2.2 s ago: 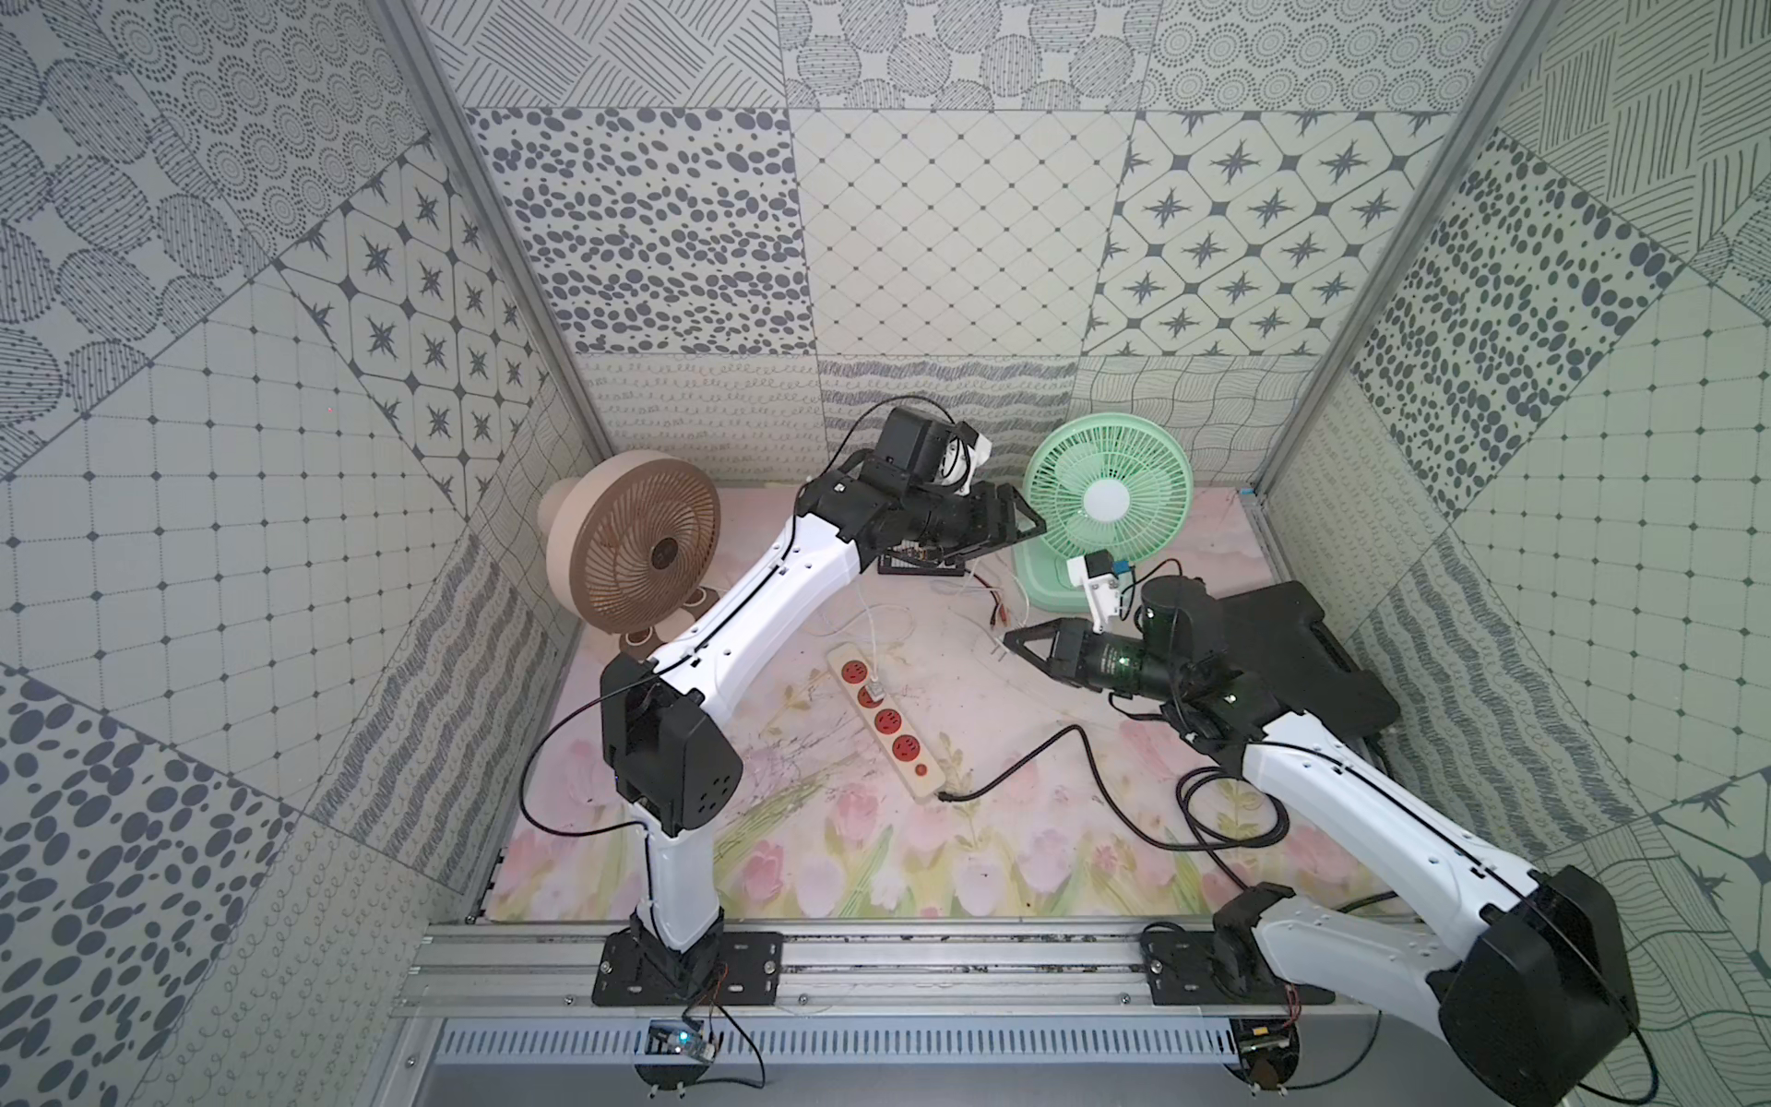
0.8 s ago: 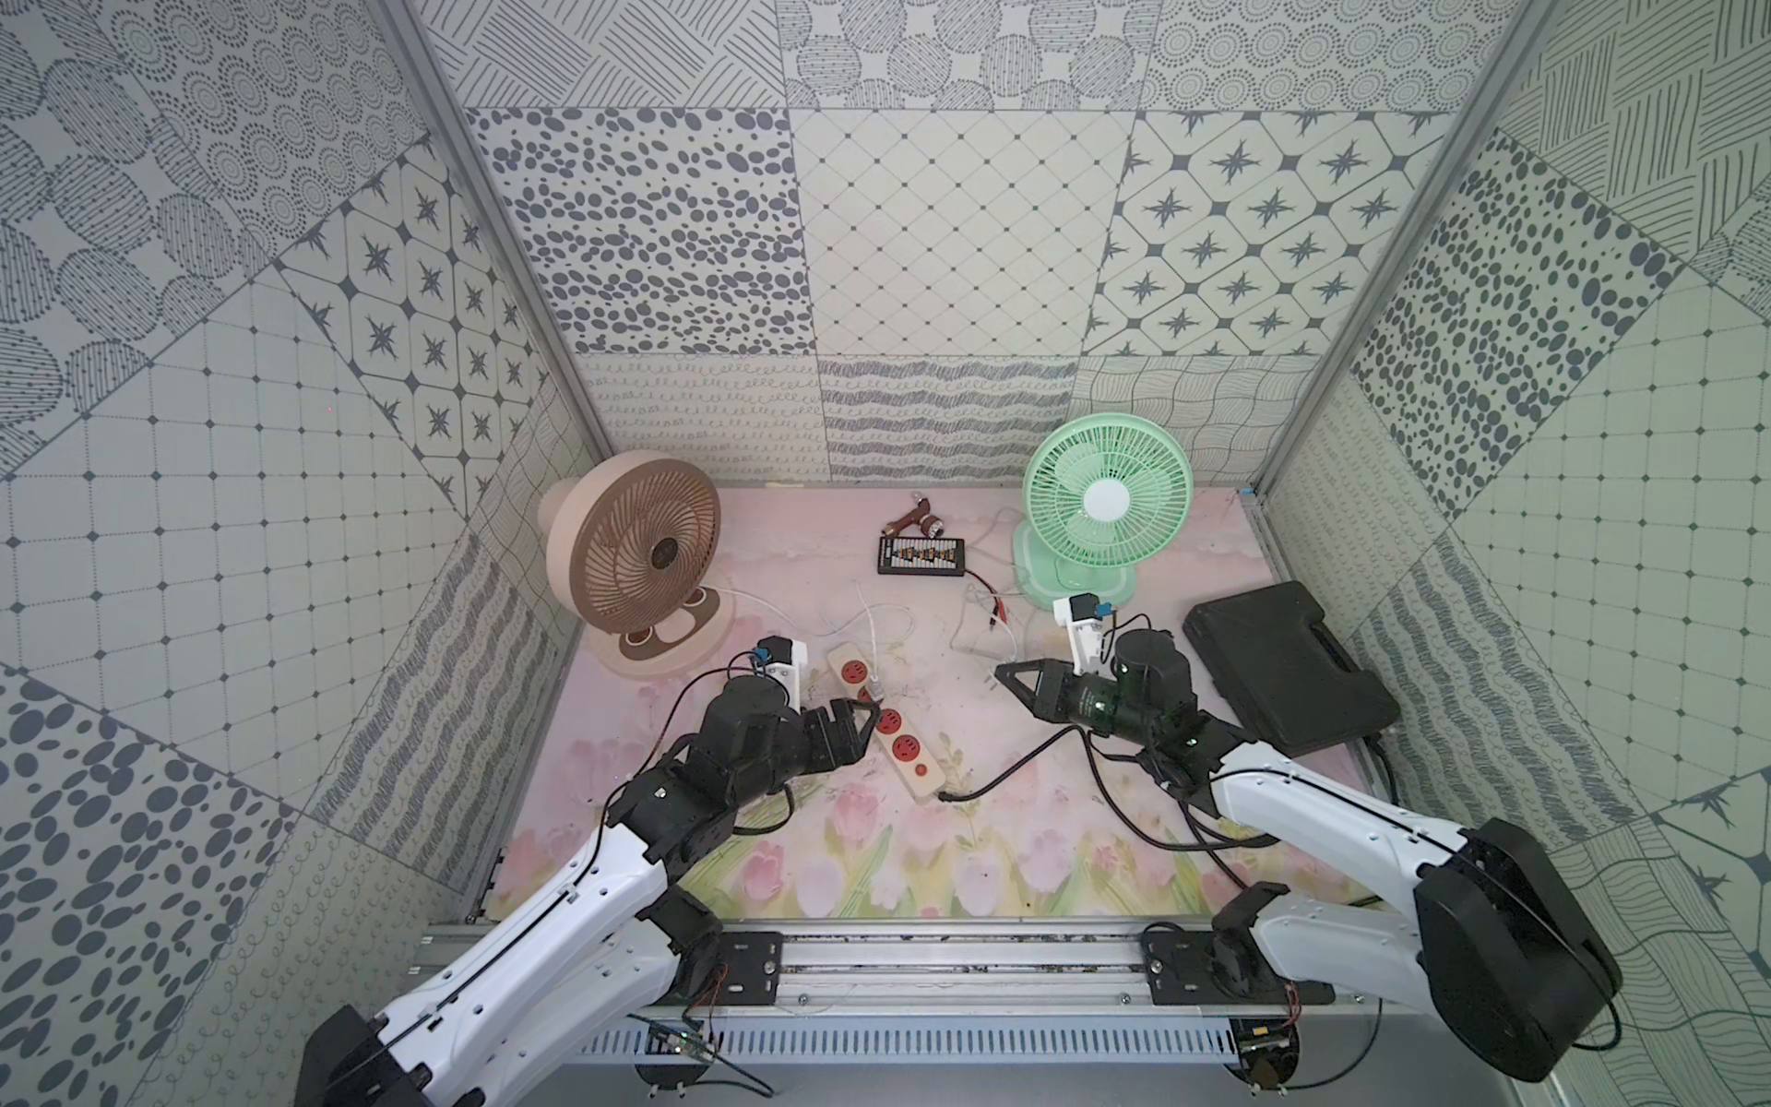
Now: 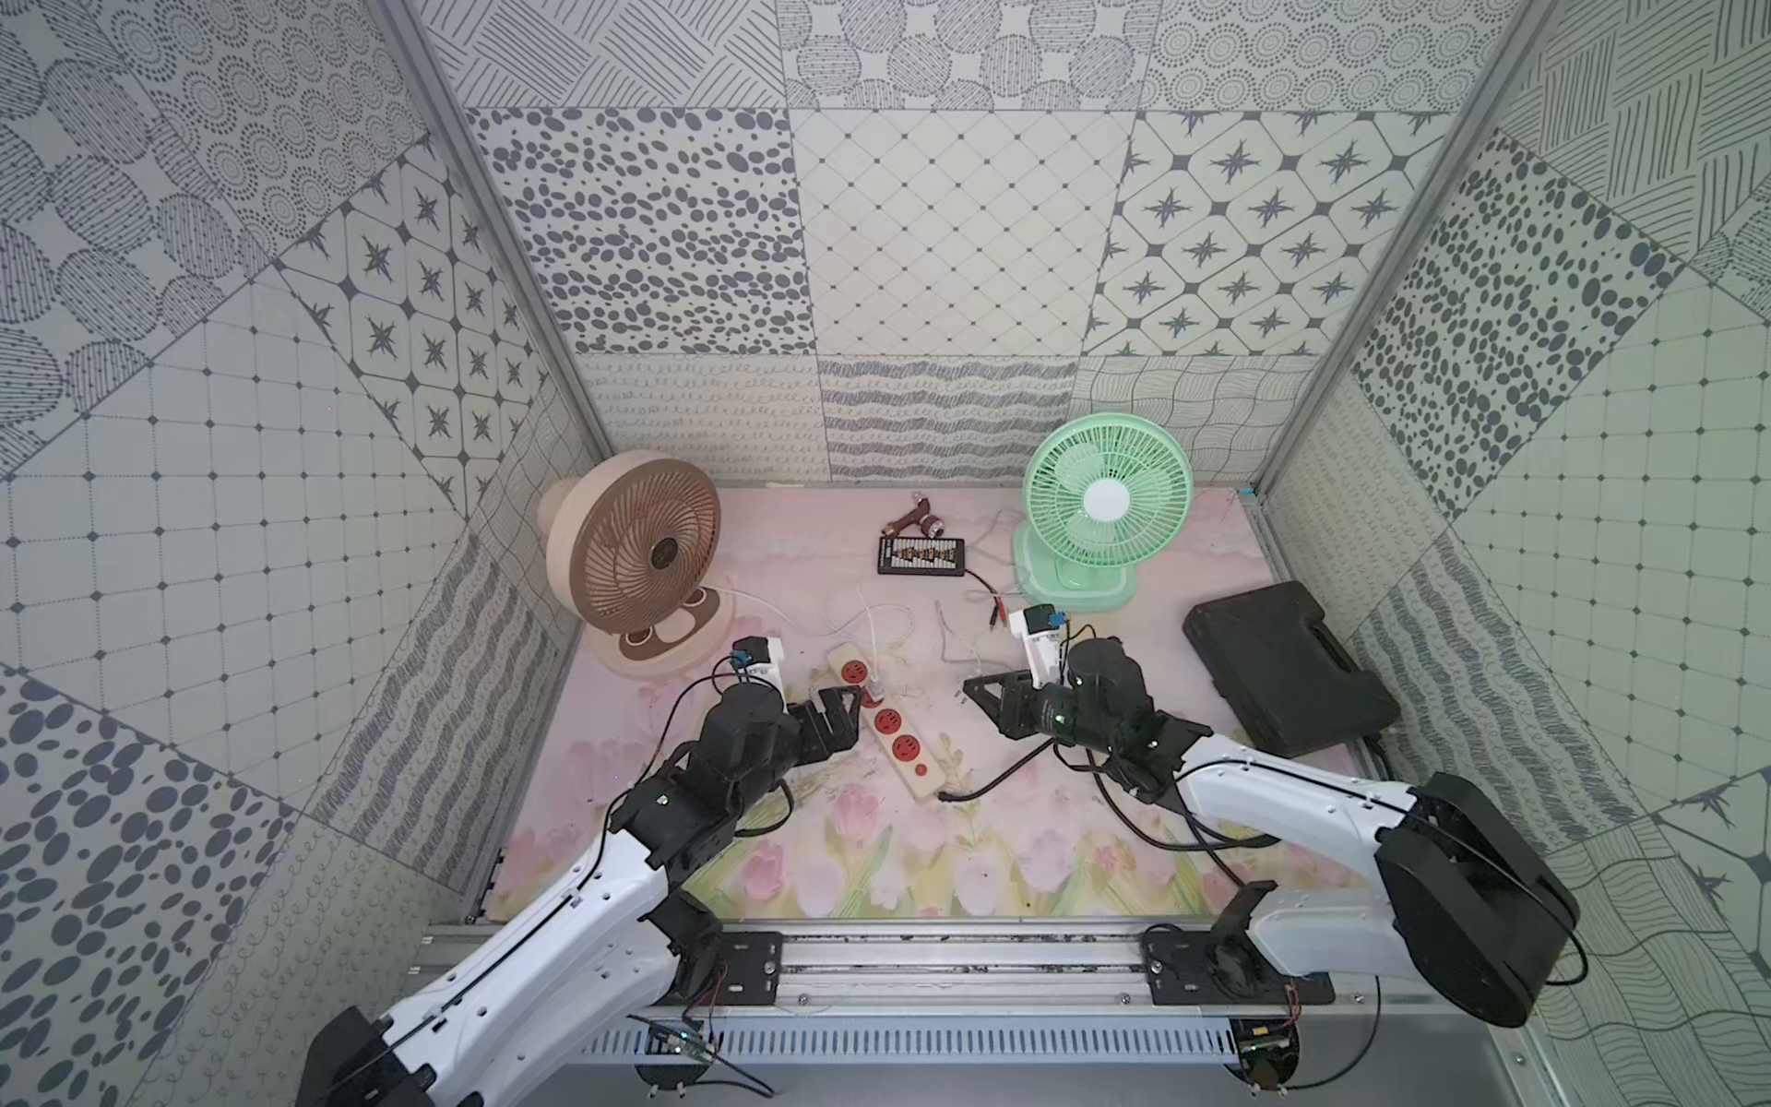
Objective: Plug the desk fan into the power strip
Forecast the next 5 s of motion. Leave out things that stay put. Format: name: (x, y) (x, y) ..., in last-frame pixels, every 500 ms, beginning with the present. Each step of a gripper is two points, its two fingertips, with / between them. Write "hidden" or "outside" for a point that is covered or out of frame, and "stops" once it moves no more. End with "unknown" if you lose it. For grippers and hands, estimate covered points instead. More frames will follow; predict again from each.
white fan plug: (966, 686) (941, 705) (925, 724) (921, 727) (916, 731) stops
robot's right gripper: (964, 687)/(971, 685) (936, 707)/(944, 705) (920, 726)/(928, 724) (916, 727)/(924, 724) (910, 732)/(919, 729) (911, 735)/(920, 731) (908, 739)/(917, 734) (908, 743)/(916, 738) stops

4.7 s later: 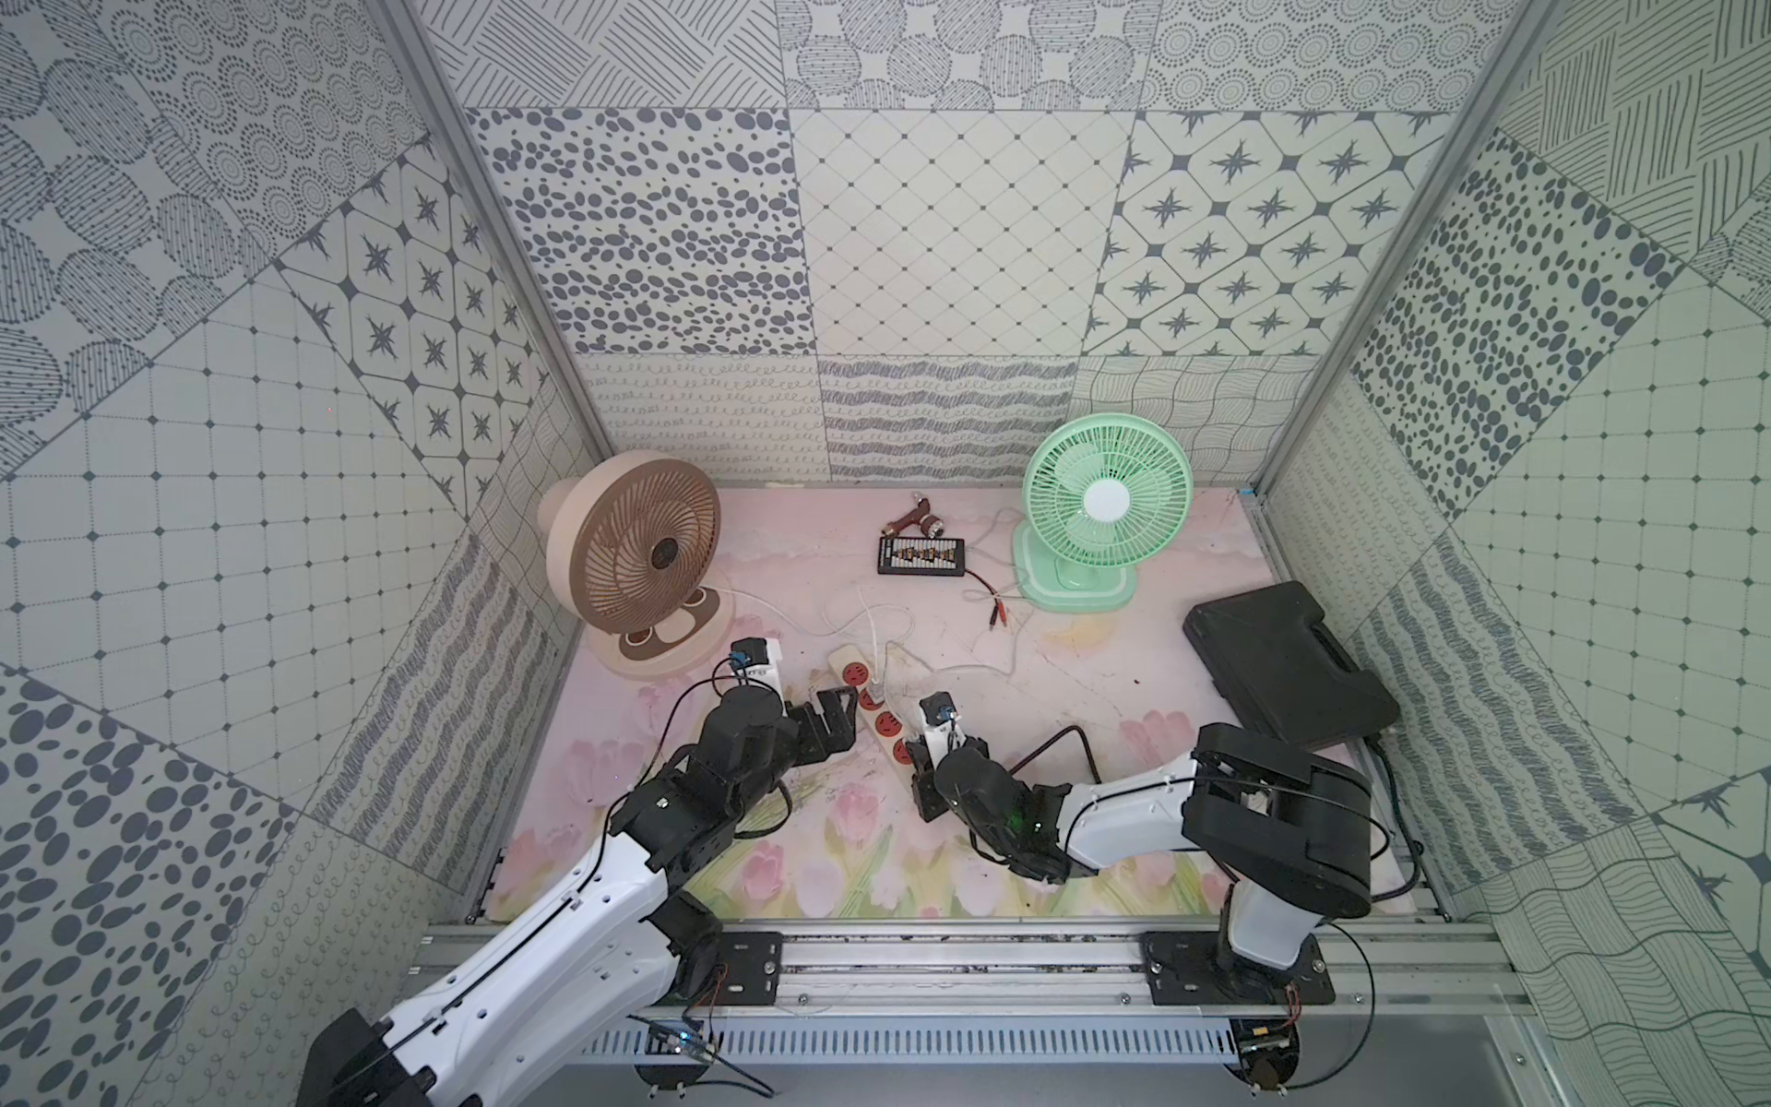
robot's left gripper: (792, 705)/(854, 691) (791, 705)/(853, 690) (792, 705)/(854, 691) (792, 705)/(853, 691) (791, 705)/(853, 690) (791, 704)/(852, 690) (789, 703)/(851, 689) (788, 704)/(849, 690) (792, 704)/(850, 693) (795, 688)/(848, 680) (765, 673)/(827, 661)
robot's right gripper: (907, 753)/(917, 747) (906, 757)/(916, 752) (907, 758)/(917, 753) (906, 755)/(916, 751) (905, 755)/(916, 750) (906, 751)/(916, 747) (911, 767)/(930, 757) (907, 754)/(941, 734) (918, 756)/(976, 717) (972, 755)/(1027, 704) (1034, 688)/(1097, 649)

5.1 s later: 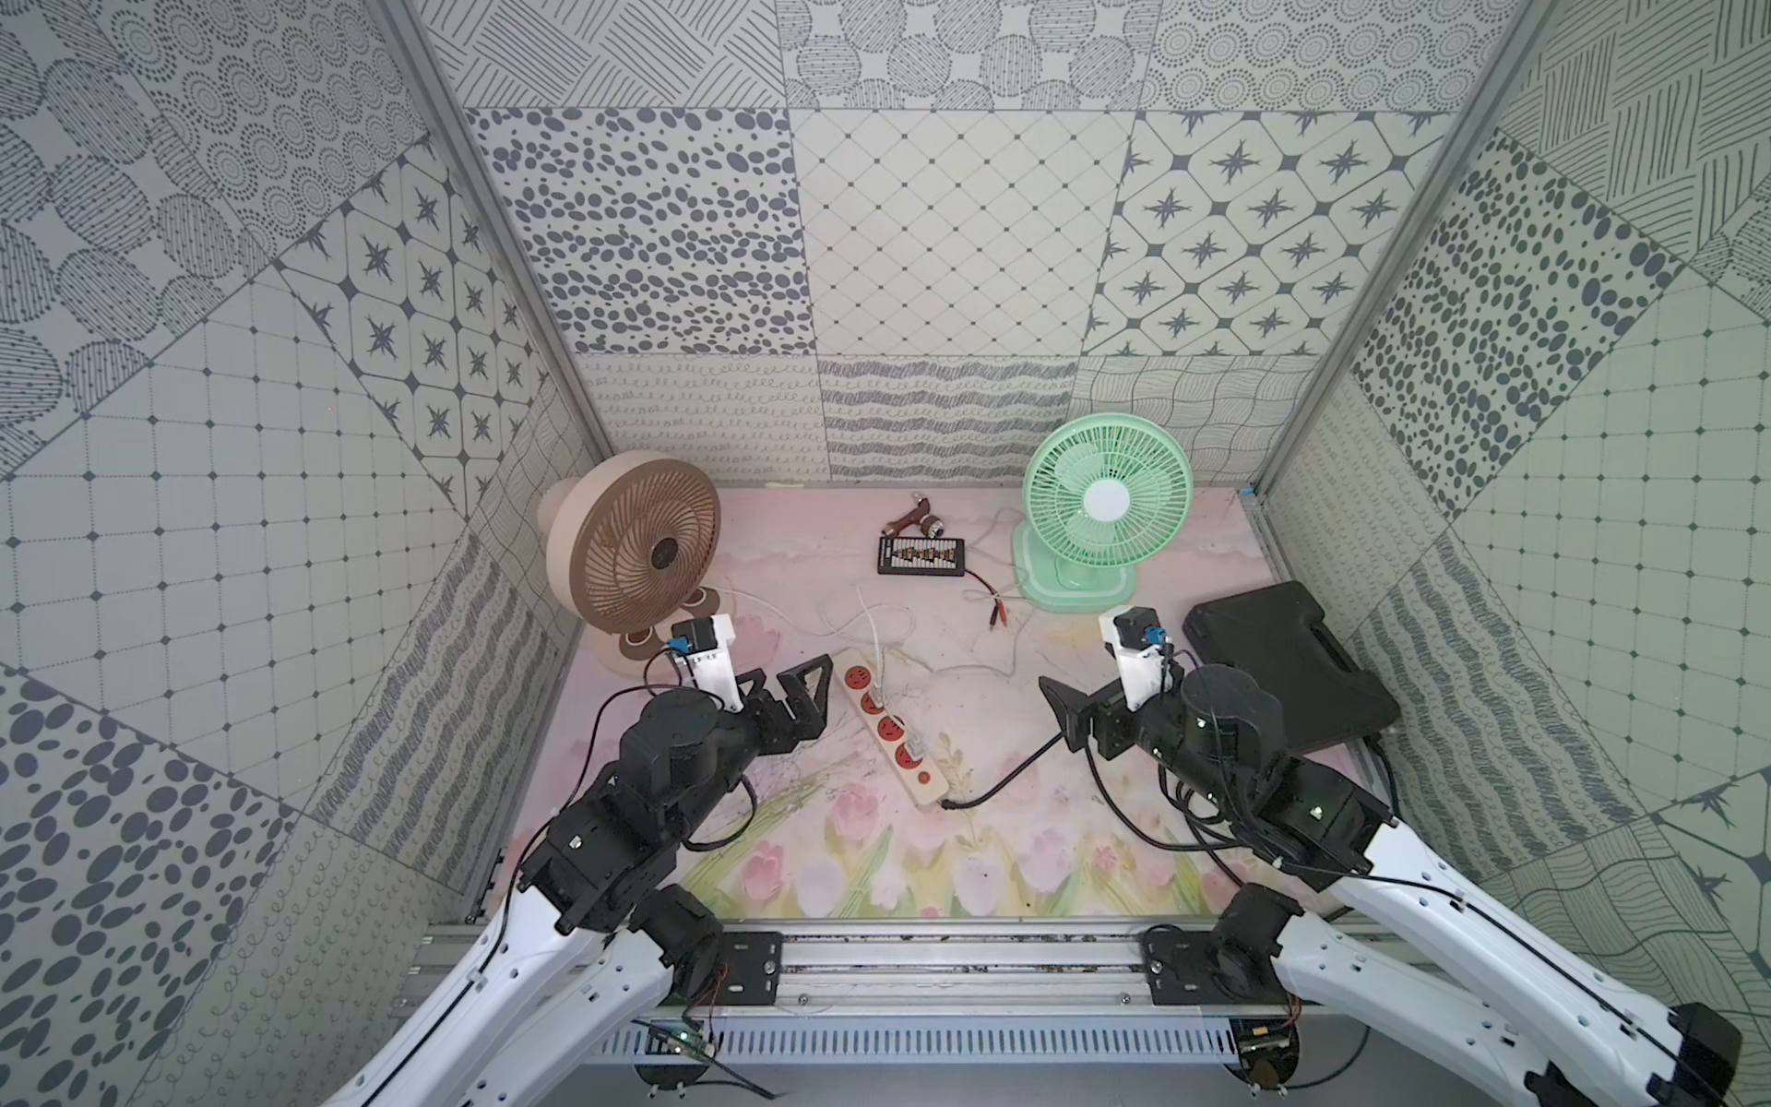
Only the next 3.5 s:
robot's left gripper: (764, 672)/(828, 659) (734, 659)/(806, 642) (700, 684)/(767, 663) (716, 689)/(781, 676) (725, 665)/(789, 658) (737, 658)/(799, 658) stops
robot's right gripper: (1043, 678)/(1108, 642) (1152, 624)/(1224, 622) (1195, 657)/(1260, 676) (1193, 657)/(1258, 674) (1164, 654)/(1230, 666) (1123, 643)/(1186, 643) (1130, 622)/(1193, 622) (1128, 624)/(1191, 624)

